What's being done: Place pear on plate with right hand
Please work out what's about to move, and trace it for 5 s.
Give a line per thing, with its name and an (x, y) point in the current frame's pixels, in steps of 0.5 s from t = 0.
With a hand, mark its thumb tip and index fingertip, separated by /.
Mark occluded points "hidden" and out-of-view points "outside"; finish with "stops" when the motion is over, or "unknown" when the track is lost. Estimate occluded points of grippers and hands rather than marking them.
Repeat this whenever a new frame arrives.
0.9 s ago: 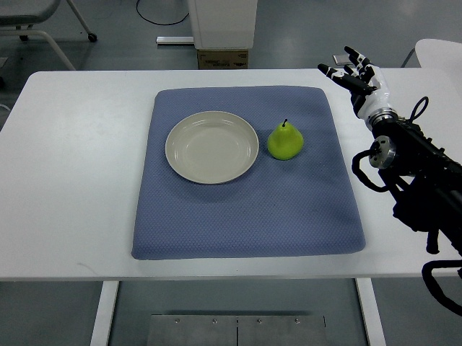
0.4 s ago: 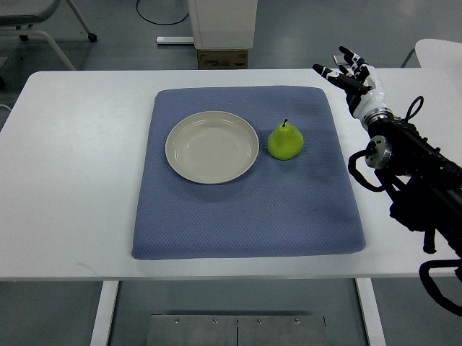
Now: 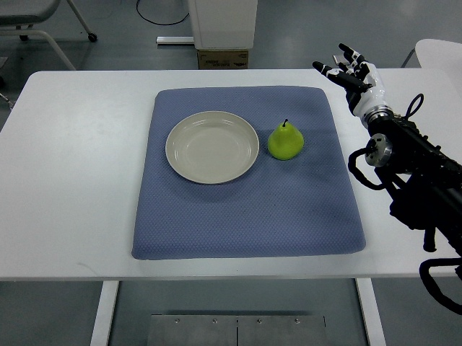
green pear: (285, 142) (285, 142) (285, 142) (285, 142) (285, 142) (285, 142) (285, 142) (285, 142) (284, 141) (283, 141) (277, 129)
black and white five-fingered robot hand: (313, 63)/(340, 45) (312, 58)/(339, 38) (302, 65)/(328, 41) (295, 66)/(318, 36) (288, 86)/(307, 49) (282, 109)/(295, 66) (275, 132)/(282, 84) (267, 152)/(272, 105) (264, 159)/(269, 115) (267, 157)/(273, 119) (262, 146)/(268, 109)

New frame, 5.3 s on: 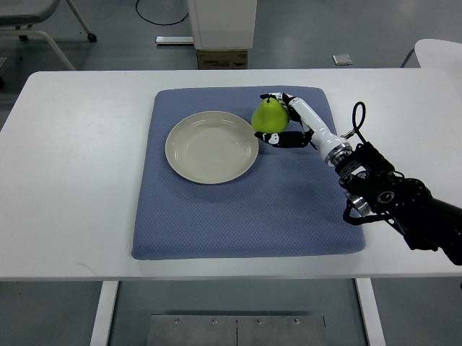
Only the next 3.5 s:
green pear: (270, 117) (244, 101) (224, 114) (222, 137) (230, 149) (234, 153) stops
black and white five-fingered robot hand: (255, 134)/(261, 97) (229, 120)/(232, 79) (211, 133)/(211, 92) (209, 156)/(209, 118) (213, 162)/(212, 118) (231, 147)/(234, 103) (259, 120)/(269, 82) (287, 93)/(304, 62)

